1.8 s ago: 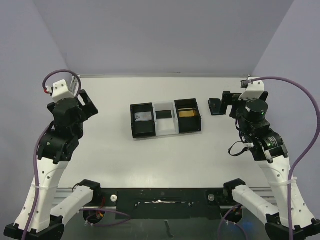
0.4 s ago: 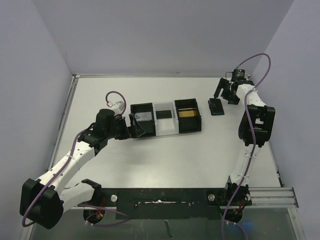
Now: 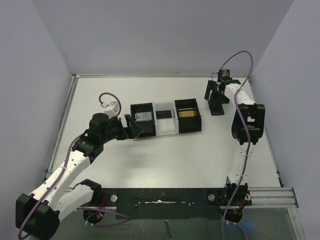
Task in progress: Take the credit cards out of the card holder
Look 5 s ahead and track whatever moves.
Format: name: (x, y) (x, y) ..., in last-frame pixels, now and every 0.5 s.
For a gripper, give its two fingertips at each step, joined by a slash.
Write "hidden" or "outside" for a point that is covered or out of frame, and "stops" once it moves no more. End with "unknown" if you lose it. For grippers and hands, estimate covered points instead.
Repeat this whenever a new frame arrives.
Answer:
black card holder: (216, 106) (219, 111) (219, 141) (217, 145) (215, 148) (210, 145) (183, 150) (172, 156) (173, 157) stops
robot's left gripper: (130, 130)/(142, 129) (130, 131)/(143, 130) (130, 131)/(142, 130) (132, 132)/(144, 131) (131, 130)/(142, 129) (131, 130)/(143, 129) (128, 129)/(141, 127) (128, 130)/(141, 128) (128, 131)/(141, 128) (125, 130)/(138, 125) (125, 131)/(137, 126)
robot's right gripper: (207, 100)/(219, 103) (213, 107)/(220, 109) (212, 136)/(218, 138) (208, 137)/(217, 139) (207, 142)/(212, 142) (206, 138)/(206, 138) (181, 143)/(181, 143) (176, 150)/(176, 150) (183, 151)/(186, 153) (175, 153)/(180, 153) (174, 156)/(179, 156)

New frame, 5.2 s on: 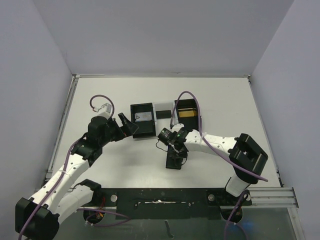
black card holder: (174, 158) (174, 158) (174, 158) (174, 158) (174, 158) (175, 158) (175, 158) (175, 158) (175, 158) (173, 155) (168, 154)
robot's left gripper: (125, 131)/(138, 126) (136, 138)/(146, 135) (158, 156)/(169, 157) (168, 158)/(172, 157) (169, 158)/(169, 157) (169, 157)/(169, 157) (169, 158)/(170, 158) (169, 157)/(170, 157) (169, 157)/(169, 157) (154, 145)/(164, 144) (142, 140)/(150, 137)
robot's right gripper: (174, 157)/(179, 157) (177, 158)/(178, 158) (177, 158)/(178, 158) (176, 157)/(177, 158) (175, 157)/(178, 157) (177, 157)/(178, 157) (185, 157)/(187, 157) (189, 158)/(194, 160) (188, 159)/(189, 159) (184, 153)/(185, 153) (171, 147)/(171, 147)

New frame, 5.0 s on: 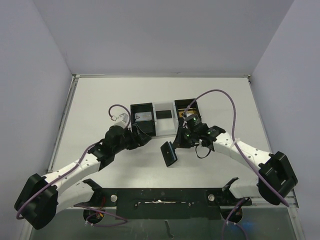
black card holder: (169, 154) (160, 155) (151, 157) (147, 157) (156, 157) stops
robot's left gripper: (142, 140)/(151, 138) (137, 140)/(146, 137) (132, 142)/(141, 138) (130, 140)/(140, 136) (141, 146)/(149, 142) (145, 153)/(154, 150) (149, 154)/(155, 153) (157, 154)/(162, 153) (167, 159)/(171, 158) (165, 160)/(169, 159) (164, 161)/(167, 160)
robot's right gripper: (173, 147)/(173, 147) (160, 150)/(160, 150) (154, 149)/(155, 149) (150, 148)/(151, 148) (176, 156)/(176, 156) (177, 158)/(178, 158) (177, 159)/(178, 159) (177, 159)/(178, 159) (178, 151)/(180, 152) (171, 143)/(173, 144) (162, 149)/(163, 149)

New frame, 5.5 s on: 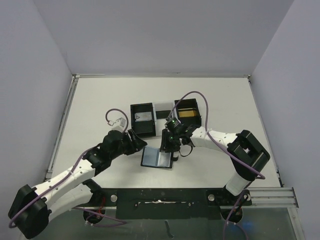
robot's left gripper: (141, 145)/(146, 143) (129, 150)/(135, 146) (129, 149)/(134, 146) (132, 149)/(137, 146) (142, 153)/(147, 151) (152, 158)/(157, 157) (153, 157)/(159, 155) (156, 158)/(161, 156) (155, 152)/(161, 151) (158, 158)/(163, 156) (170, 165)/(174, 164)
robot's right gripper: (160, 151)/(164, 152) (148, 152)/(160, 151) (148, 154)/(159, 152) (150, 153)/(157, 153) (155, 153)/(159, 154) (155, 153)/(159, 153) (156, 152)/(160, 153) (158, 150)/(162, 151) (161, 152)/(163, 152) (163, 151)/(165, 152) (171, 143)/(176, 145)

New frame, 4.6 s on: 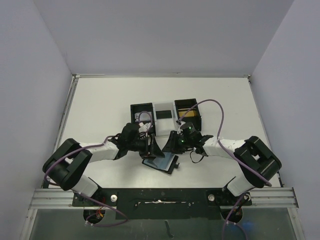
robot's left gripper: (160, 158)/(165, 156) (170, 166)/(173, 165) (165, 160)/(169, 160) (144, 149)/(149, 147) (139, 151)/(144, 149) (134, 149)/(140, 147) (134, 150)/(139, 147) (133, 149)/(139, 147) (133, 150)/(138, 147) (137, 150)/(142, 148) (134, 149)/(140, 146)
robot's right gripper: (163, 151)/(166, 151) (173, 142)/(177, 145) (161, 144)/(165, 146) (157, 155)/(164, 156) (149, 152)/(159, 152) (148, 153)/(160, 151) (148, 152)/(159, 151) (147, 152)/(159, 151) (150, 152)/(159, 151) (153, 151)/(160, 151) (147, 150)/(160, 150)

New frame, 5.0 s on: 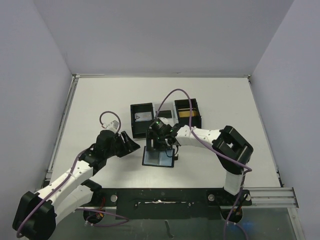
robot's left gripper: (134, 149)/(139, 146) (132, 149)/(137, 146) (138, 150)/(143, 148) (148, 157)/(153, 156) (152, 158)/(156, 157) (155, 155)/(160, 154) (161, 156)/(165, 156) (161, 153)/(166, 152) (150, 148)/(156, 147) (156, 153)/(160, 152) (157, 155)/(161, 153)
robot's right gripper: (147, 150)/(160, 150) (149, 151)/(159, 150) (150, 150)/(158, 150) (150, 149)/(157, 150) (150, 149)/(157, 150) (151, 144)/(163, 146) (163, 138)/(177, 141) (168, 139)/(177, 142) (160, 147)/(164, 148) (167, 153)/(170, 154) (166, 153)/(169, 154)

